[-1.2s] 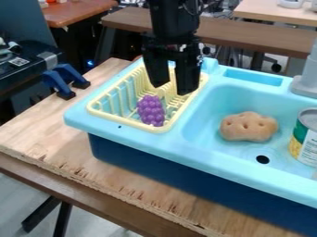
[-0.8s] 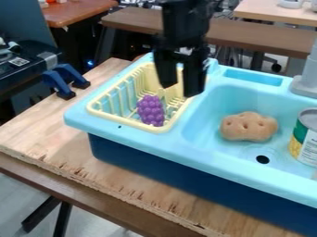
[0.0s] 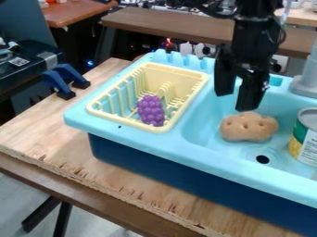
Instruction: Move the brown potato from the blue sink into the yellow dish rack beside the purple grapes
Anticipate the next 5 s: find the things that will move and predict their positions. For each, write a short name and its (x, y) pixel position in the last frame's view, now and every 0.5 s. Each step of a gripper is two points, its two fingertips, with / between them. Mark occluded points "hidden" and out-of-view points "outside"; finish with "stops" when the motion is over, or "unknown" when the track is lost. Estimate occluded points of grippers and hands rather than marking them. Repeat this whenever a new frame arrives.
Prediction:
brown potato: (249, 127) (249, 127) (249, 125) (250, 123) (239, 110) (225, 95) (210, 79) (190, 71) (167, 69) (174, 84) (171, 89)
purple grapes: (151, 110) (151, 110) (151, 110) (151, 110) (151, 110) (151, 110) (151, 110) (151, 110) (151, 110) (150, 110) (143, 110)
black robot gripper: (224, 94)/(246, 109) (219, 110)/(240, 128) (226, 117)/(244, 138) (231, 120)/(247, 142) (219, 110)/(235, 130) (204, 97)/(219, 115) (188, 84)/(203, 100) (169, 78)/(183, 92) (147, 75)/(162, 89) (154, 89)/(170, 100) (153, 95)/(169, 105)

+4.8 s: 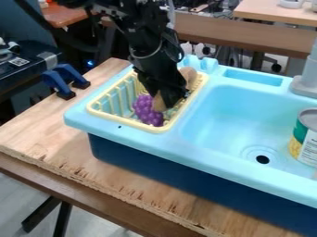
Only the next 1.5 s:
brown potato: (175, 89) (167, 90) (166, 96) (165, 99)
purple grapes: (148, 110) (138, 109) stops
black robot gripper: (156, 94)/(172, 105) (149, 93)/(166, 104) (142, 86)/(165, 97) (151, 73)/(175, 86)

